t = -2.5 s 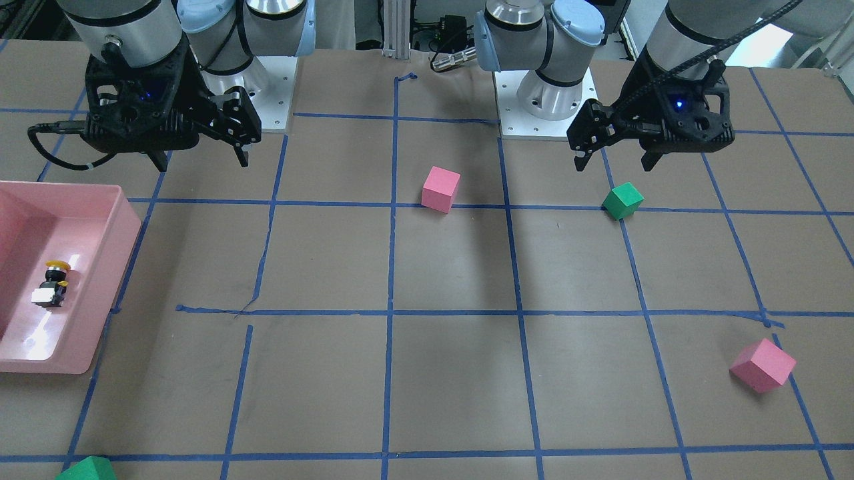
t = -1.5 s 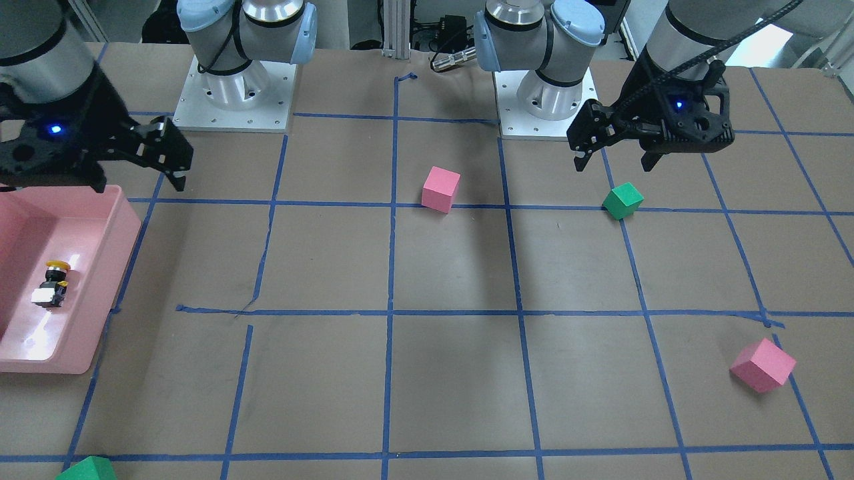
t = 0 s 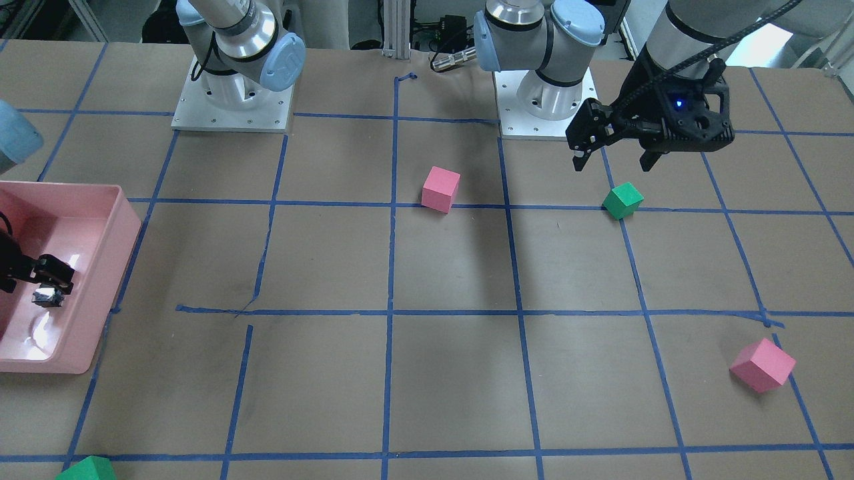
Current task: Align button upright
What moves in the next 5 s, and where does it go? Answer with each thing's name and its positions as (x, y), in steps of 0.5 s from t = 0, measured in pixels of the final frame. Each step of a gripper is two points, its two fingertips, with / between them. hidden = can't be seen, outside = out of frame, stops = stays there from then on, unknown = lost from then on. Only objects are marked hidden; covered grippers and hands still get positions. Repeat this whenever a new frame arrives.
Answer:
robot's right gripper: (69, 291)/(17, 289) (72, 286)/(20, 286) (70, 285)/(20, 286) (58, 282)/(37, 282) (54, 280)/(38, 280) (33, 280)/(29, 281) (4, 280)/(4, 280) (31, 286)/(30, 286) (52, 293)/(18, 296) (64, 293)/(16, 296) (66, 294)/(17, 296)

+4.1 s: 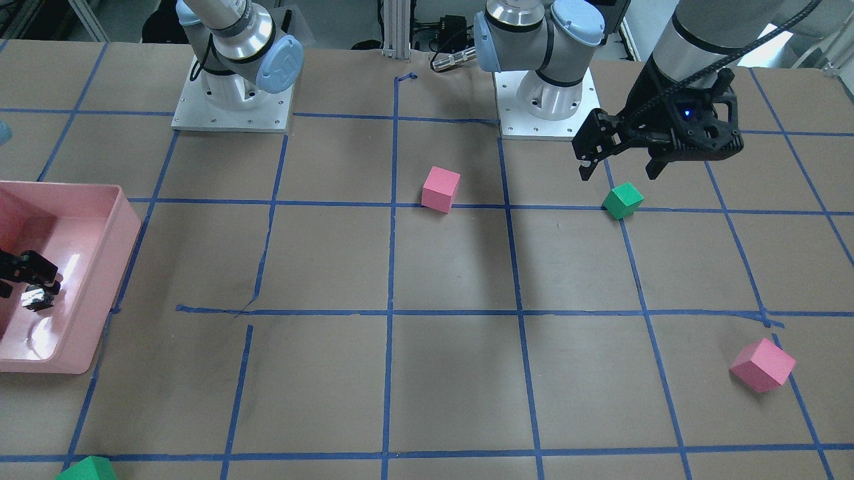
yellow-capped push button: (37, 287) (37, 287) (37, 287) (37, 287) (37, 287) (38, 287) (41, 287) (38, 285) (26, 280) (14, 275) (15, 273)
robot's right gripper: (56, 292)/(15, 295) (65, 294)/(16, 296) (65, 294)/(16, 296) (66, 294)/(18, 297) (70, 293)/(22, 295) (74, 293)/(26, 295) (73, 291)/(26, 294) (69, 293)/(36, 294) (59, 292)/(37, 293) (33, 285)/(8, 285) (24, 278)/outside

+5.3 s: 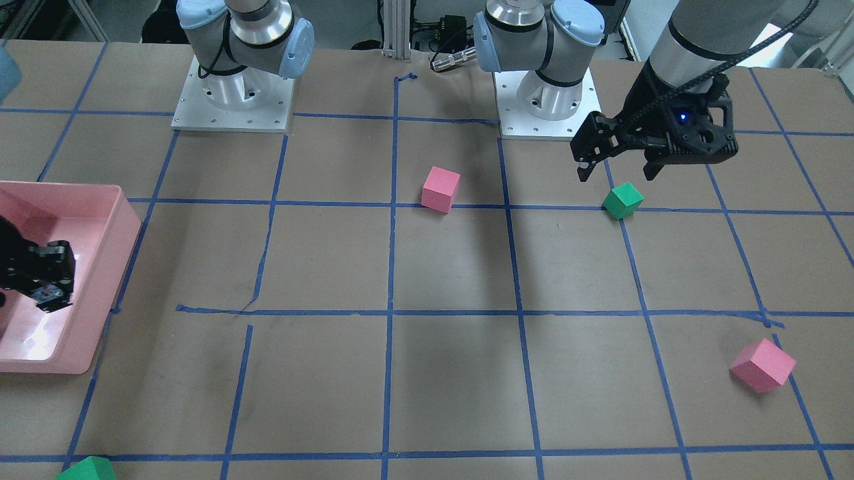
yellow-capped push button: (52, 284) hidden hidden hidden hidden hidden hidden (400, 305) stops
robot's left gripper: (644, 176)/(584, 177) (644, 176)/(584, 177) (644, 176)/(584, 177) (644, 176)/(584, 177) (645, 175)/(584, 177) (644, 169)/(583, 171) (655, 168)/(595, 173) (642, 174)/(582, 177) (610, 193)/(552, 193) (562, 219)/(507, 217) (520, 246)/(467, 244)
robot's right gripper: (72, 287)/(40, 291) (207, 293)/(177, 295) (340, 298)/(315, 297) (408, 315)/(385, 312) (415, 314)/(394, 310) (414, 311)/(392, 307) (415, 310)/(391, 306) (419, 304)/(370, 299) (316, 263)/(256, 261) (242, 190)/(170, 189) (234, 167)/(161, 169)

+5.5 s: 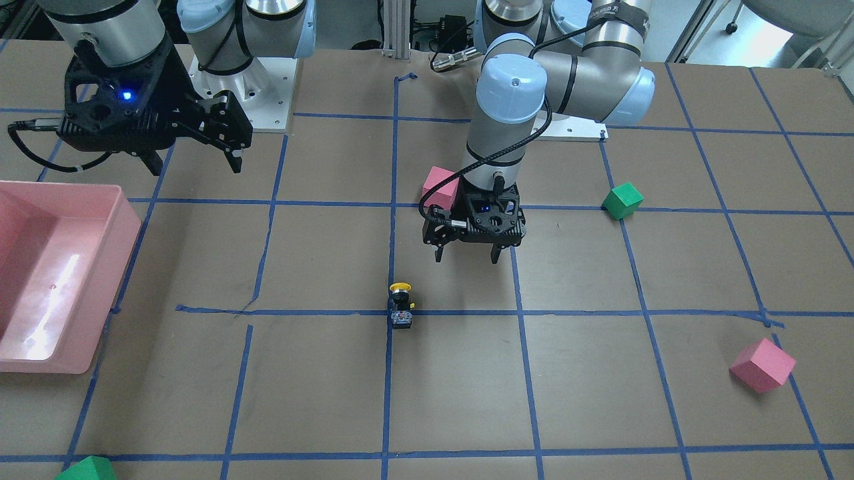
yellow-capped push button: (400, 305) (400, 305) (400, 305) (400, 305) (400, 305) (399, 303) (394, 301) (399, 293) (397, 285) (397, 277) (398, 271)
robot's left gripper: (492, 260)/(441, 259) (465, 276)/(415, 275) (434, 289)/(385, 286) (419, 300)/(373, 297) (414, 305)/(376, 302) (404, 302)/(387, 301) (398, 297)/(381, 297) (401, 286)/(384, 291) (398, 283)/(388, 295) (391, 267)/(384, 280) (395, 255)/(390, 269)

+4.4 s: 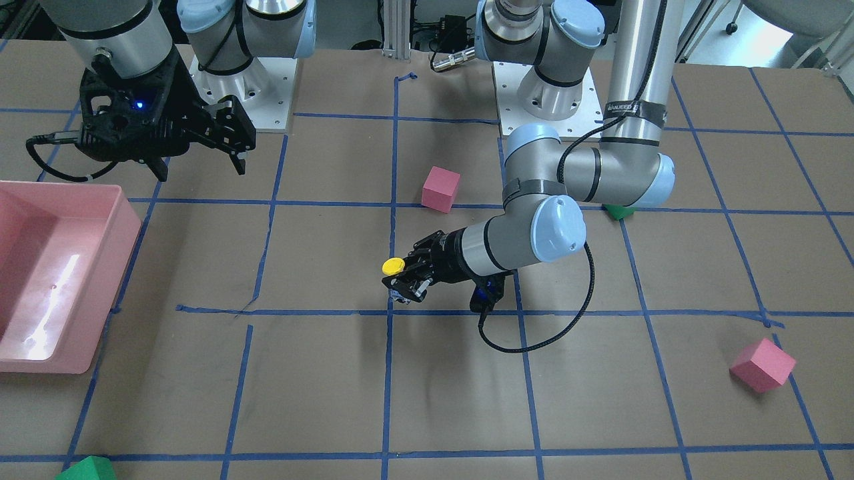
robot's left gripper: (392, 271)/(385, 284) (394, 256)/(389, 270) (396, 254)/(391, 268) (393, 254)/(389, 268) (394, 255)/(389, 269) (401, 249)/(391, 279) (436, 259)/(424, 300) (477, 276)/(459, 315) (571, 277)/(528, 300) (605, 263)/(549, 271) (612, 243)/(549, 239)

